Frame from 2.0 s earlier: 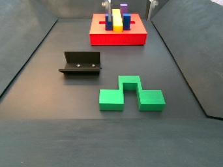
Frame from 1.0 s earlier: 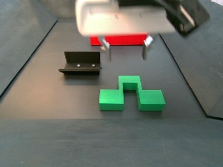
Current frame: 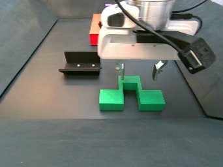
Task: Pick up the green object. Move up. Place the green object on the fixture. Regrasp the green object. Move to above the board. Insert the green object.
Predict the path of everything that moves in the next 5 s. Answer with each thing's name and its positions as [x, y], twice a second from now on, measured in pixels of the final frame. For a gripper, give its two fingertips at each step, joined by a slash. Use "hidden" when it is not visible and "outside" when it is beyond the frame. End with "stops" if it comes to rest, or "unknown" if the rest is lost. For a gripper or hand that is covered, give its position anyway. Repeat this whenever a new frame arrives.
green arch-shaped block: [132, 95] [132, 95] [132, 95] [132, 95] [132, 95] [132, 95] [133, 95] [136, 94] [139, 96] [140, 94] [140, 87]
gripper: [122, 77]/[151, 78] [117, 78]/[146, 79] [114, 79]/[142, 81] [114, 82]/[142, 83] [115, 84]/[142, 85] [116, 84]/[143, 86] [116, 84]/[143, 85] [125, 83]/[138, 84] [128, 84]/[140, 85] [128, 84]/[141, 84] [130, 73]/[143, 73]

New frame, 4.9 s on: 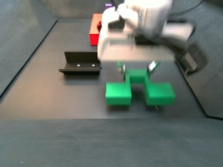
green arch-shaped block: [140, 89] [141, 80] [130, 64] [106, 37] [82, 29] [71, 24] [62, 17] [64, 17] [65, 21] [68, 28] [71, 39]
gripper: [128, 76]/[141, 77] [128, 69]/[142, 70] [117, 52]/[132, 53] [98, 27]/[114, 28] [80, 16]/[97, 19] [70, 8]/[86, 13] [62, 3]/[78, 9] [63, 1]/[79, 5] [61, 2]/[75, 4] [60, 13]/[74, 13] [63, 20]/[76, 20]

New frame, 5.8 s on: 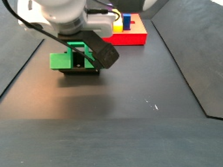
gripper: [71, 42]/[83, 42] [71, 44]/[82, 44] [65, 45]/[89, 45] [59, 43]/[85, 43] [37, 24]/[68, 23] [29, 15]/[63, 10] [27, 10]/[62, 4] [32, 3]/outside outside outside [36, 7]/[70, 9]

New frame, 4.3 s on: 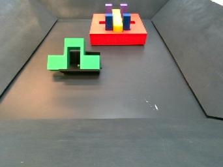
gripper: outside [38, 5]/[73, 6] [38, 8]/[71, 11] [50, 18]/[78, 16] [51, 30]/[76, 28] [60, 37]/[84, 35] [63, 43]/[86, 41] [61, 47]/[85, 45] [66, 47]/[81, 46] [69, 46]/[79, 45] [70, 45]/[81, 44]

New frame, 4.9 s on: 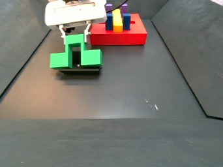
green arch-shaped block: [76, 54] [76, 54] [67, 25] hidden hidden hidden hidden hidden hidden hidden [118, 3]
gripper: [70, 45]/[81, 43] [71, 45]/[81, 44] [62, 17]/[74, 15] outside outside outside outside outside outside outside outside

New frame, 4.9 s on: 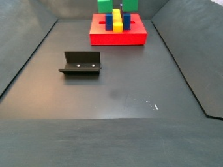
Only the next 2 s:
green arch-shaped block: [118, 1] [117, 8] [117, 13] [117, 16] [117, 19]
gripper: outside [111, 1]/[119, 0] [111, 3]/[120, 2] [111, 7]/[119, 7] [111, 11]/[119, 10]

